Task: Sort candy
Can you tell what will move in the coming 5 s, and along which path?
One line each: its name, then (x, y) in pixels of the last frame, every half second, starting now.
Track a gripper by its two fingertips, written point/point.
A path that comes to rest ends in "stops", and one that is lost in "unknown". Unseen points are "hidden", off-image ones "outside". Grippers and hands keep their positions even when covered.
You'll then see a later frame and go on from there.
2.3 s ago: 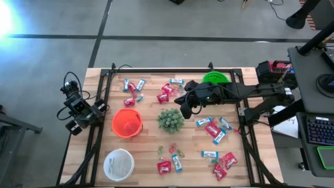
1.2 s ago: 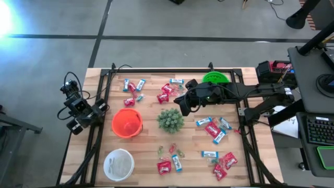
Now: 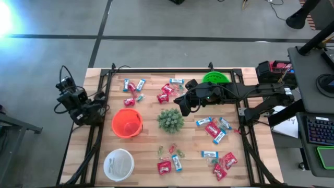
robot's left gripper: (106, 102)/(102, 106) (110, 108)/(107, 114) (112, 118)/(109, 123) (109, 112)/(102, 121) (109, 99)/(105, 109) (106, 80)/(107, 88) (104, 77)/(106, 85) (104, 80)/(105, 89) stops
robot's right gripper: (174, 101)/(175, 100) (174, 101)/(175, 100) (174, 98)/(175, 97) (174, 97)/(177, 94) (175, 97)/(178, 93) (194, 99)/(197, 94) (208, 104)/(212, 100) (211, 111)/(216, 108) (212, 119)/(217, 116) (210, 126)/(215, 122) (212, 132)/(217, 128)

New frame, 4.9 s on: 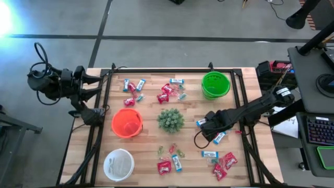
red candy packet: (212, 130) hidden (212, 130) (213, 130) (213, 130) (213, 126) (211, 108) (211, 101) (211, 94) (211, 89) (211, 89)
robot's left gripper: (103, 80)/(103, 89) (103, 80)/(102, 88) (103, 79)/(102, 88) (102, 79)/(101, 87) (102, 78)/(101, 87) (101, 76)/(101, 85) (102, 76)/(102, 85) (101, 74)/(102, 82) (101, 73)/(102, 82) (97, 66)/(101, 75) (92, 60)/(95, 66)
robot's right gripper: (213, 131)/(218, 127) (213, 133)/(218, 128) (210, 131)/(214, 127) (212, 130)/(215, 128) (214, 130)/(214, 130) (210, 124)/(210, 124) (209, 97)/(209, 97) (217, 83)/(217, 83) (217, 82)/(219, 80) stops

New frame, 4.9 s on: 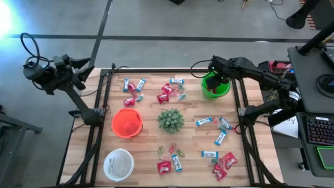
robot's left gripper: (91, 59)/(95, 66) (89, 53)/(91, 58) (94, 52)/(94, 57) (92, 55)/(93, 62) (88, 54)/(92, 60) (101, 59)/(101, 66) (119, 66)/(120, 76) (122, 57)/(127, 65) (110, 53)/(117, 60) (118, 65)/(124, 71) (126, 75)/(131, 80)
robot's right gripper: (216, 81)/(221, 79) (216, 81)/(221, 79) (216, 82)/(221, 79) (217, 83)/(222, 80) (216, 85)/(220, 81) (215, 87)/(219, 84) (213, 92)/(216, 88) stops

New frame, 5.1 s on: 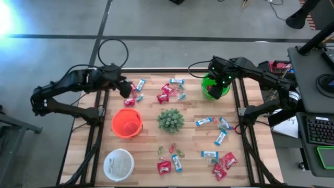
robot's left gripper: (127, 78)/(132, 82) (127, 78)/(133, 81) (134, 80)/(138, 85) (128, 80)/(132, 84) (133, 86)/(137, 89) (138, 89)/(142, 92) (139, 90)/(142, 94) (139, 93)/(143, 98) (139, 95)/(143, 99) stops

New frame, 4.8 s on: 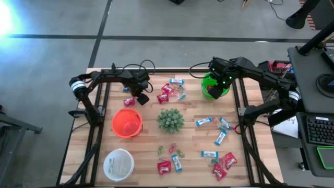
small teal wrapped candy: hidden hidden hidden (136, 97) (127, 109) (121, 119) (127, 125) stops
robot's left gripper: (139, 97)/(142, 100) (141, 98)/(141, 99) (142, 99)/(142, 99) (138, 96)/(138, 96) (130, 109)/(130, 109) (120, 119)/(120, 120) (122, 117)/(122, 121) (129, 110)/(129, 114) stops
robot's right gripper: (215, 92)/(219, 88) (215, 92)/(219, 88) (215, 92)/(219, 88) (215, 92)/(218, 88) (216, 93)/(220, 90) (217, 92)/(221, 89) (212, 84)/(216, 82) (188, 79)/(191, 77) (181, 85)/(183, 82) (181, 91)/(182, 87) (181, 95)/(181, 90)

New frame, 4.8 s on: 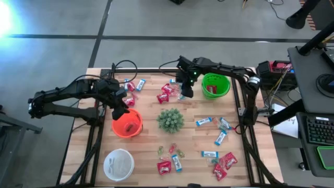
small teal wrapped candy: (182, 96) (182, 96) (182, 96) (182, 96) (182, 96) (183, 96) (173, 96) (161, 96) (154, 95) stops
robot's left gripper: (128, 108)/(129, 112) (128, 108)/(130, 112) (129, 108)/(130, 112) (129, 108)/(130, 112) (129, 108)/(130, 112) (129, 108)/(130, 112) (129, 108)/(130, 112) (134, 107)/(134, 112) (144, 97)/(145, 102) (150, 93)/(152, 99) (151, 91)/(152, 95)
robot's right gripper: (181, 93)/(181, 89) (182, 96)/(182, 92) (184, 96)/(183, 92) (184, 97)/(183, 93) (185, 98)/(184, 94) (186, 96)/(186, 95) (180, 85)/(180, 85) (163, 93)/(163, 93) (154, 95)/(154, 95) stops

